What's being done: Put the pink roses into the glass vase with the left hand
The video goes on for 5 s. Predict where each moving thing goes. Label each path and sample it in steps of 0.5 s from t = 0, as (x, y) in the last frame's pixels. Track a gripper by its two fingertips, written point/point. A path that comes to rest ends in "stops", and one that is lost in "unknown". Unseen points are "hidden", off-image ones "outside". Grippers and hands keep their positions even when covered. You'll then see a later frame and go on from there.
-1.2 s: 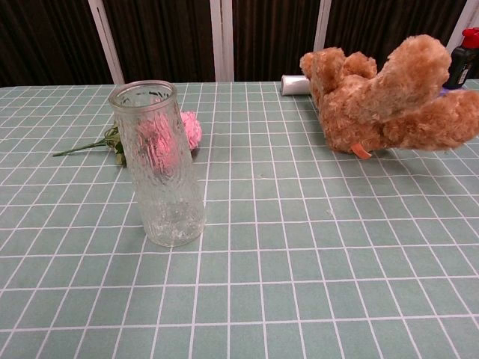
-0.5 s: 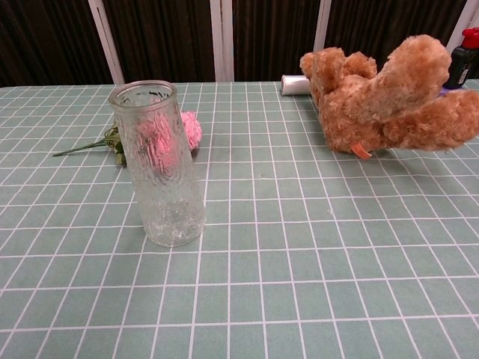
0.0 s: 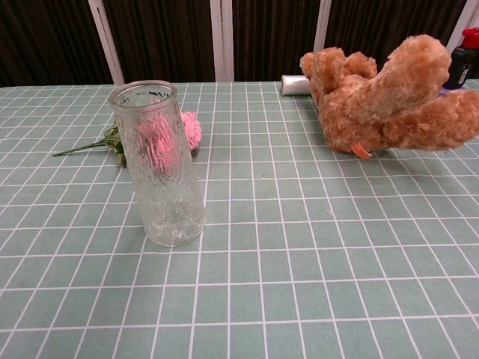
pink rose bouquet: (138, 141) (138, 141) (138, 141) (138, 141) (138, 141) (135, 142) (127, 142) (102, 112) (64, 34) (66, 15) (114, 22)
black robot gripper: outside outside (75, 129)/(94, 67) (114, 144)/(135, 88) (141, 152)/(159, 104) (148, 154)/(159, 120) (141, 154)/(147, 134) (113, 128)/(119, 110) outside outside outside

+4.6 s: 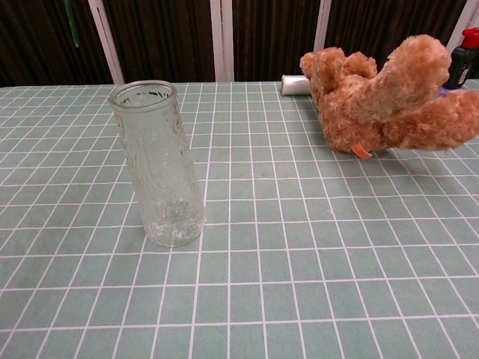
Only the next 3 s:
pink rose bouquet: (71, 15) (125, 24) (141, 32) (127, 41) (129, 58) (130, 61) (130, 61)
black robot gripper: outside outside outside (109, 21)/(105, 9) (113, 47)/(106, 27) (59, 53)/(49, 35) outside

